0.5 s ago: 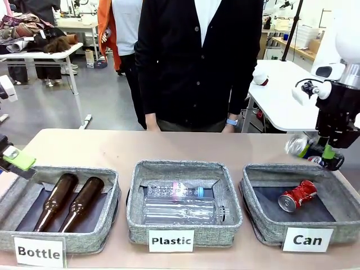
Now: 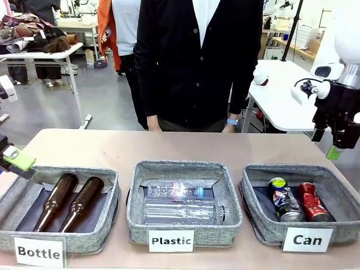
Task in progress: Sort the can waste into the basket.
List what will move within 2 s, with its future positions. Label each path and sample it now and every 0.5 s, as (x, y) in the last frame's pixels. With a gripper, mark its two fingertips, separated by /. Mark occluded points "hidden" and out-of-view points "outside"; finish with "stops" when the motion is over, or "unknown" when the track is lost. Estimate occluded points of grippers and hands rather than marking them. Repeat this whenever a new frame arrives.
robot's right gripper: (316, 144)/(329, 160) (298, 143)/(308, 156) (270, 148)/(270, 139) (270, 150)/(271, 134) (268, 152)/(269, 136)

